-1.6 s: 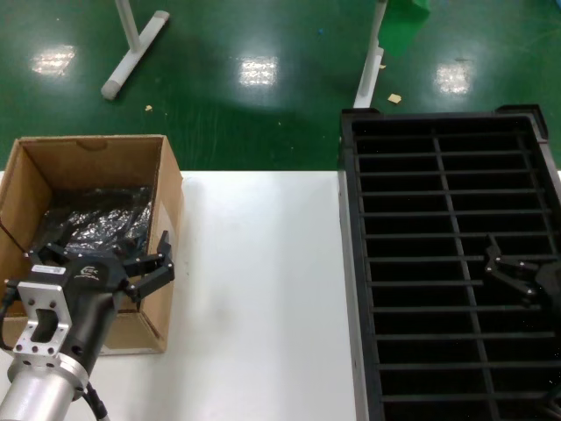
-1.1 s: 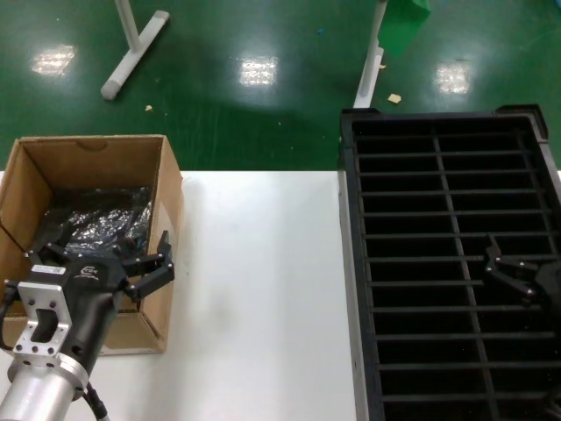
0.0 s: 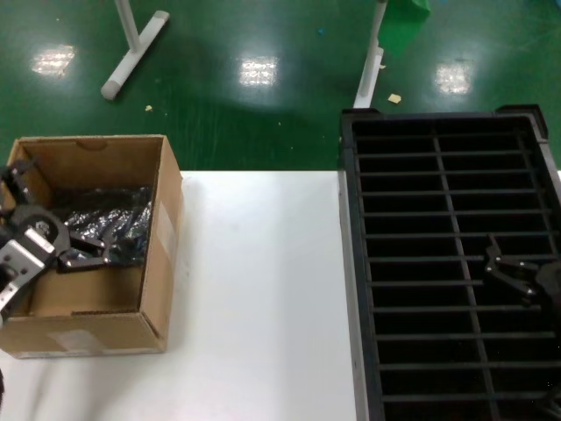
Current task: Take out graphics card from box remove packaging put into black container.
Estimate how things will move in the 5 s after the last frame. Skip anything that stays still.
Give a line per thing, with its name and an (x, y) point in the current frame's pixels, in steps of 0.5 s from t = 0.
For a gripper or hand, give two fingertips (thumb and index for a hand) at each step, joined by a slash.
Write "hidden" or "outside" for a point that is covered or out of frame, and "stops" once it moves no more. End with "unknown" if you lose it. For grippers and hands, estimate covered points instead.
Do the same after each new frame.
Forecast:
left gripper: (36, 160)/(114, 227) (50, 170)/(101, 244) (64, 180)/(88, 261) (63, 186)/(81, 271) (70, 195)/(88, 275) (86, 192)/(102, 268) (89, 190)/(105, 264) (82, 183)/(94, 257) (83, 201)/(91, 242) (88, 215)/(91, 229) (83, 214)/(84, 220)

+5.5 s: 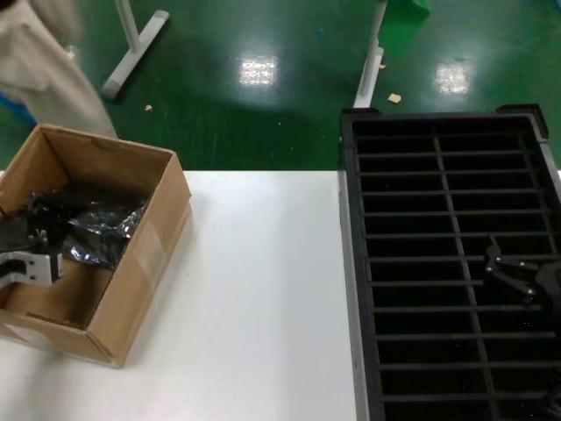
translucent grey antistatic bag: (91, 219) (86, 210) (81, 187) (111, 206) (176, 210) (223, 215) (247, 236) (266, 255) (269, 270) (272, 284) (282, 288)
graphics card: (92, 221) (84, 212) (82, 191) (108, 210) (164, 216) (205, 222) (228, 241) (246, 258) (251, 272) (255, 286) (263, 290)
left gripper: (73, 209)/(75, 215) (50, 191)/(51, 197) (33, 157)/(33, 163) (64, 169)/(65, 176) (125, 195)/(126, 201) (172, 211)/(173, 218) (205, 227)/(205, 234) (231, 243)/(232, 249) (234, 256)/(235, 263) (237, 270)/(238, 276) (247, 274)/(248, 280)
right gripper: (490, 235)/(559, 215) (490, 235)/(559, 215) (490, 235)/(559, 215) (490, 235)/(559, 215) (490, 235)/(559, 215) (470, 253)/(541, 228) (437, 283)/(508, 249) (407, 305)/(474, 266) (393, 296)/(437, 270) (379, 288)/(399, 273) (371, 288)/(377, 281)
human hand: outside (198, 44)/(186, 64) (404, 77)/(395, 96) outside outside outside outside outside outside outside outside

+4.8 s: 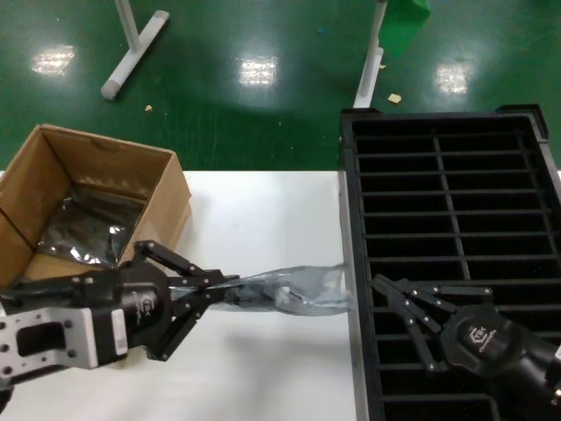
translucent grey antistatic bag: (273, 292) (294, 282) (304, 282) (307, 289) (302, 296) (309, 301) (333, 300) (347, 310) (348, 318) stops
graphics card: (258, 294) (272, 284) (283, 286) (288, 294) (283, 301) (289, 303) (312, 298) (322, 308) (324, 315) stops
left gripper: (239, 278)/(240, 284) (259, 267)/(260, 274) (272, 268)/(273, 275) (277, 277)/(278, 284) (271, 284)/(272, 291) (278, 285)/(278, 292) (304, 279)/(304, 287) (317, 283)/(317, 291) (321, 286)/(320, 294) stops
right gripper: (371, 282)/(377, 275) (371, 297)/(377, 290) (368, 303)/(374, 296) (364, 302)/(369, 294) (367, 290)/(371, 283) (368, 286)/(372, 279) (367, 292)/(371, 284) (365, 307)/(369, 299) (359, 325)/(366, 307) (357, 331)/(365, 309) (358, 331)/(367, 309)

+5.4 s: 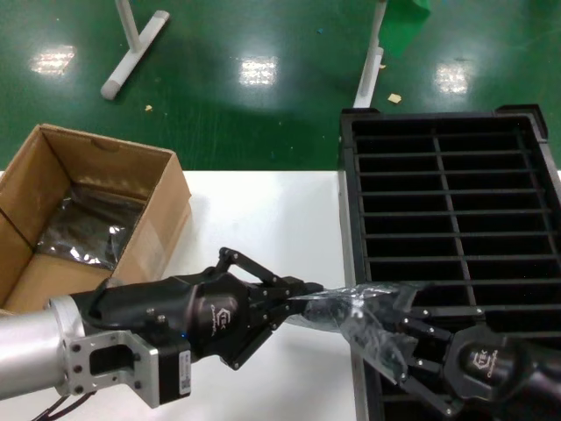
translucent grey antistatic bag: (353, 320) (357, 325) (360, 331) (350, 326) (323, 328) (272, 313) (229, 289) (188, 265) (172, 268) (173, 271) (174, 274)
graphics card: (325, 312) (329, 319) (332, 325) (332, 329) (329, 330) (315, 319) (343, 270) (381, 213) (413, 186) (491, 226) (524, 279)
left gripper: (323, 287)/(323, 295) (328, 293)/(328, 301) (333, 299)/(333, 307) (331, 294)/(331, 302) (305, 303)/(306, 311) (251, 291)/(252, 298) (207, 276)/(209, 283) (167, 262)/(169, 268) (147, 265)/(150, 270) stops
right gripper: (359, 331)/(368, 309) (359, 330)/(367, 311) (359, 330)/(365, 313) (360, 323)/(365, 313) (360, 321)/(364, 312) (355, 315)/(360, 306) (381, 269)/(385, 260) (414, 214)/(418, 204) (452, 175)/(455, 166) (517, 209)/(520, 200) outside

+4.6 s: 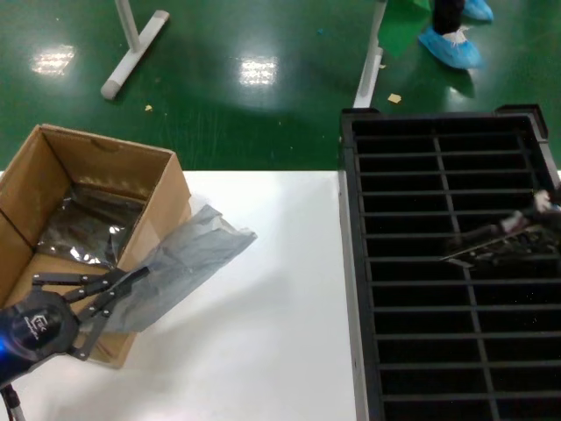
translucent grey antistatic bag: (174, 272) (174, 274) (175, 277) (172, 282) (167, 288) (162, 294) (168, 295) (170, 296) (167, 301) (166, 304) (164, 308)
graphics card: (508, 237) (528, 289) (549, 342) (555, 361) (552, 357) (549, 353) (551, 364) (546, 373) (544, 374) (540, 379) (535, 385)
left gripper: (146, 268)/(149, 273) (149, 269)/(151, 274) (151, 270)/(153, 276) (149, 274)/(151, 279) (144, 278)/(147, 283) (139, 282)/(142, 288) (147, 287)/(150, 292) (149, 290)/(151, 295) (147, 293)/(150, 298) (146, 295)/(149, 301) (145, 298)/(148, 304)

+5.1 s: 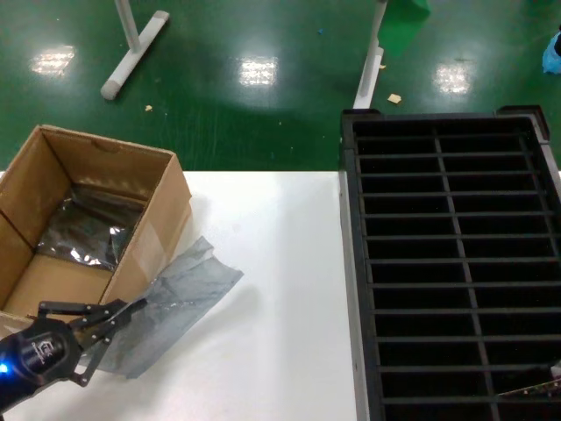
translucent grey antistatic bag: (164, 309) (162, 314) (158, 317) (158, 319) (159, 313) (166, 295) (213, 305) (231, 317) (249, 313) (247, 302) (247, 302)
graphics card: (534, 386) (531, 382) (516, 373) (526, 377) stops
left gripper: (145, 299)/(147, 304) (142, 304)/(145, 310) (140, 309)/(142, 314) (141, 313)/(143, 317) (140, 308)/(143, 313) (144, 291)/(146, 296) (193, 304)/(196, 309) (218, 294)/(228, 319) (208, 268)/(236, 318) (175, 230)/(232, 303) (160, 232)/(228, 302)
right gripper: outside outside outside outside (524, 340)/(559, 316) (509, 284)/(559, 259) (508, 283)/(559, 259) (508, 283)/(559, 259) (503, 281)/(559, 248) (494, 278)/(559, 225) (464, 261)/(545, 187)

